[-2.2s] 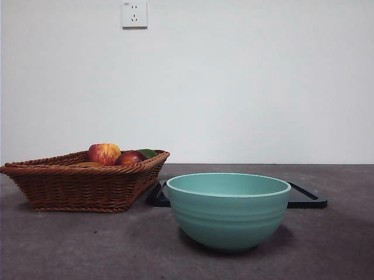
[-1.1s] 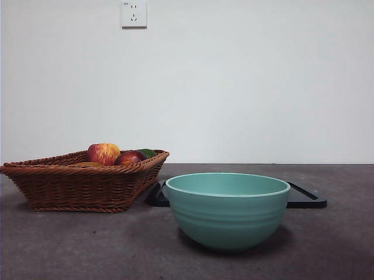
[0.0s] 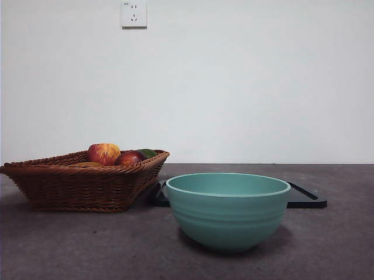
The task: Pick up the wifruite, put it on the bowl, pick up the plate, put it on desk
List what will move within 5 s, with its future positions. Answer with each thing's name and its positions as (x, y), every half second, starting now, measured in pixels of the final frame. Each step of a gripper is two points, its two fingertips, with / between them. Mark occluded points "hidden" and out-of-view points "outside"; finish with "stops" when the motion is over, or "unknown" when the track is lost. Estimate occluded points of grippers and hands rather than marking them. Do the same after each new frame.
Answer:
brown kiwifruit: (87, 176) (87, 176) (87, 176) (87, 176) (87, 176) (87, 176) (87, 176) (88, 149) (154, 112) (208, 153) (222, 197)
left gripper: outside outside outside (42, 75)/(84, 45) (62, 132)/(106, 122) (72, 174)/(113, 169) (76, 178)/(109, 174) (78, 146)/(108, 145) (142, 104)/(181, 105) (198, 147)/(238, 150) (209, 162)/(248, 162)

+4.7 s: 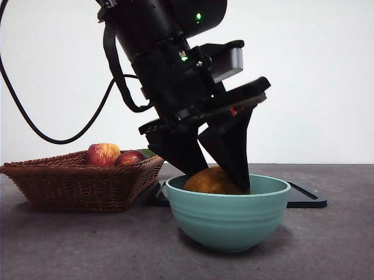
brown kiwifruit: (217, 189) (225, 202) (228, 207) (228, 207) (228, 207) (228, 207) (226, 206) hidden (225, 171) hidden hidden
teal bowl: (228, 211) (228, 211) (228, 211) (228, 211) (228, 211) (228, 211) (227, 210) (217, 141) (224, 173) (224, 177) (224, 177)
left gripper: (208, 184)/(247, 190) (210, 149)/(249, 144) (141, 59)/(179, 47) (61, 26)/(92, 0) (41, 32)/(69, 0) stops
right gripper: outside outside outside outside (295, 88)/(337, 118) (268, 179)/(297, 188) (263, 198)/(272, 201) (248, 134)/(253, 137) (249, 167)/(256, 169) (256, 136)/(273, 144) (297, 20)/(317, 32)

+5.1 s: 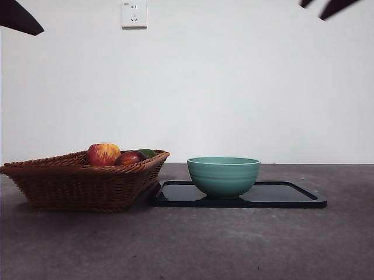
brown kiwifruit: hidden hidden hidden hidden hidden hidden hidden (225, 156) (182, 36) (103, 21) (82, 135)
left gripper: (41, 32)/(69, 0) (42, 31)/(69, 0) (61, 23)/(88, 0) (151, 45)/(178, 17) (207, 133)/(234, 123) (211, 164)/(236, 160) (213, 178)/(238, 175) (215, 157)/(243, 159) (171, 36)/(200, 33) (88, 18)/(124, 19) (71, 135)/(105, 134)
right gripper: (302, 6)/(322, 18) (372, 5)/(373, 18) (366, 7)/(373, 21) (367, 7)/(373, 21) (372, 10)/(373, 24) outside outside outside outside outside outside

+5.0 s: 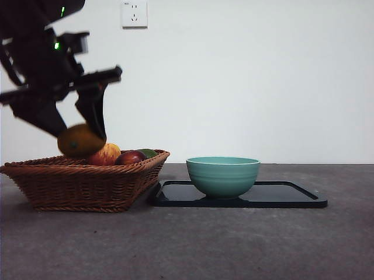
brown kiwifruit: (81, 141) (89, 176) (95, 176) stops
teal bowl: (223, 177) (223, 177) (223, 177) (223, 177) (223, 177) (223, 177) (223, 177) (223, 177) (223, 177) (230, 103) (230, 162)
left gripper: (70, 141)/(104, 139) (76, 177)/(110, 175) (77, 159)/(116, 150) (82, 95)/(115, 59) (79, 67)/(109, 18) (77, 67)/(105, 17) stops
right gripper: outside outside outside outside outside (315, 23)/(354, 57) (269, 95)/(304, 113) (238, 158)/(271, 169) (247, 173)/(257, 179) (259, 101)/(264, 104) (260, 153)/(266, 156)

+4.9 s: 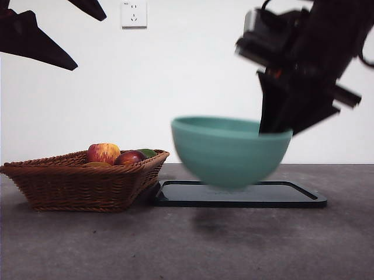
teal bowl: (231, 151) (228, 203) (226, 212) stops
left gripper: (75, 68)/(104, 18) (75, 68)/(104, 18) (75, 68)/(104, 18) (75, 68)/(104, 18) (75, 68)/(103, 19) (87, 48)/(91, 41) (87, 48)/(91, 41) outside outside outside outside
right gripper: (260, 141)/(266, 145) (259, 198)/(266, 201) (245, 192)/(282, 201) (266, 123)/(305, 139) (334, 30)/(370, 61) outside outside outside outside outside outside

